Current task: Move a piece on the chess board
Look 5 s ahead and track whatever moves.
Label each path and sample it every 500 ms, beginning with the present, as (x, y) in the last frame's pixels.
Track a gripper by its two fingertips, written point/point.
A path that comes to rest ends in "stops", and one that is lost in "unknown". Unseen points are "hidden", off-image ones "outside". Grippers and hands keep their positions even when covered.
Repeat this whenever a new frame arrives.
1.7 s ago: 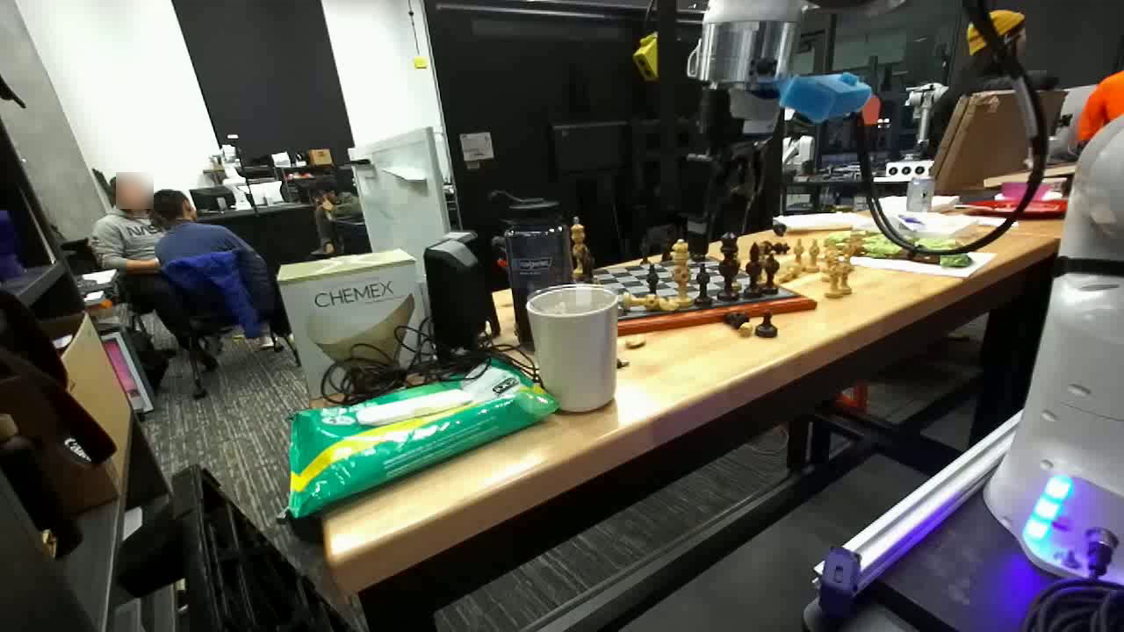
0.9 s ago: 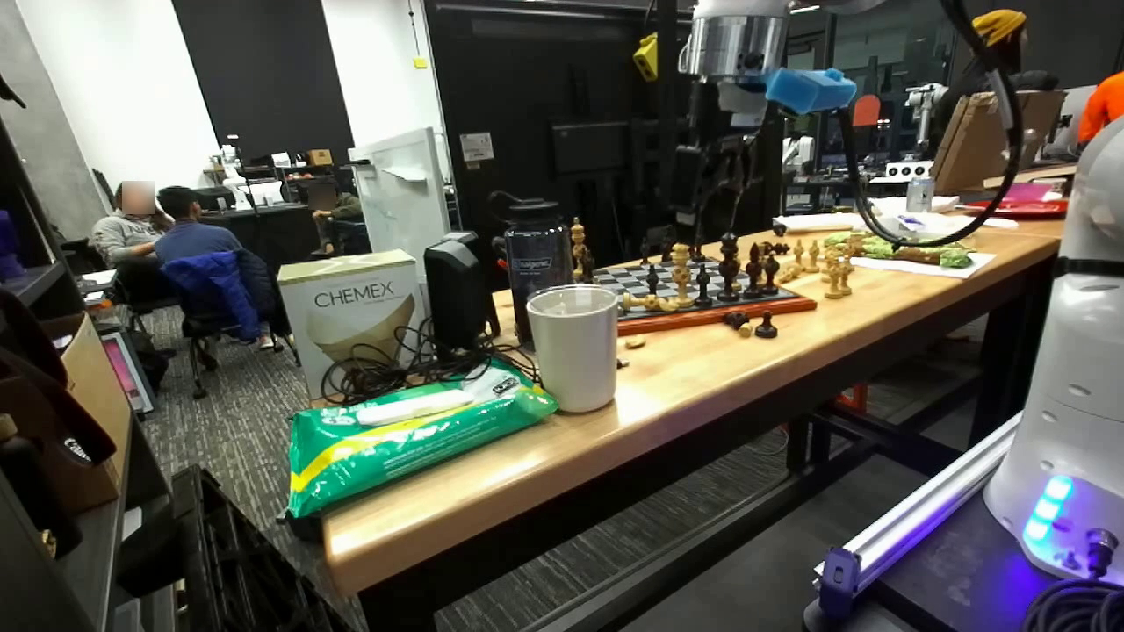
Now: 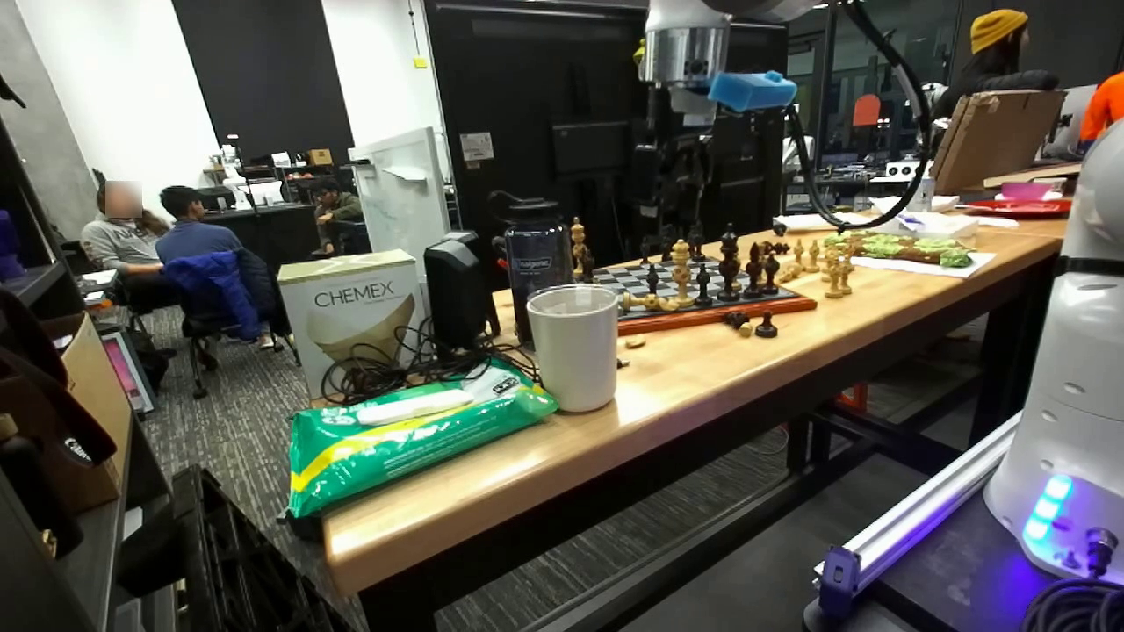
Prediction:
gripper: (687, 224)/(654, 239) (665, 215)/(630, 226) (653, 213)/(618, 222) (650, 212)/(616, 220) (634, 214)/(601, 221) (624, 223)/(590, 230) (621, 233)/(587, 240) (623, 241)/(590, 249) (620, 256)/(587, 264) (614, 259)/(581, 267) (611, 260)/(580, 267)

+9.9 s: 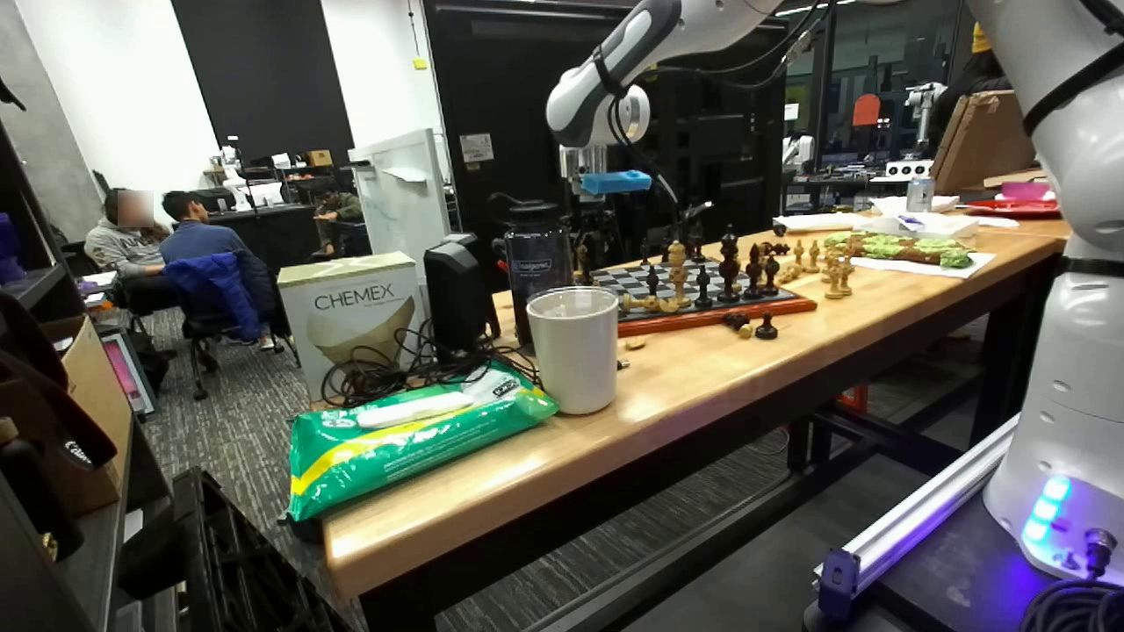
black chess pawn: (587, 274) (585, 270) (584, 265) (583, 261) (588, 249) (592, 244) (593, 244) (598, 249) (601, 254) (601, 259) (601, 266)
gripper: (600, 265)/(575, 270) (592, 269)/(584, 271) (591, 266)/(583, 268) (590, 256)/(582, 258) (595, 245)/(587, 247) (601, 241)/(593, 243) (604, 241)/(596, 243) (613, 246)/(605, 248) (617, 253)/(609, 255) (616, 255)/(608, 257) (612, 260)/(604, 262)

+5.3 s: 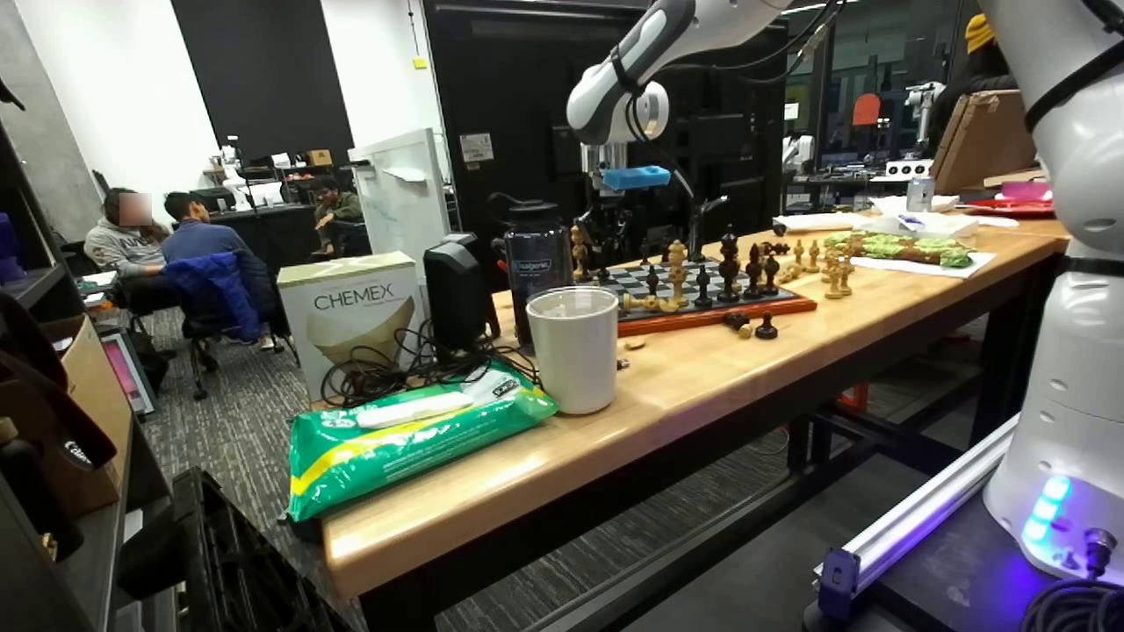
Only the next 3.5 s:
gripper: (610, 262)/(603, 264) (610, 261)/(603, 263) (612, 260)/(603, 263) (617, 256)/(593, 262) (611, 249)/(581, 256) (607, 239)/(577, 247) (612, 215)/(579, 223) (636, 186)/(600, 192)

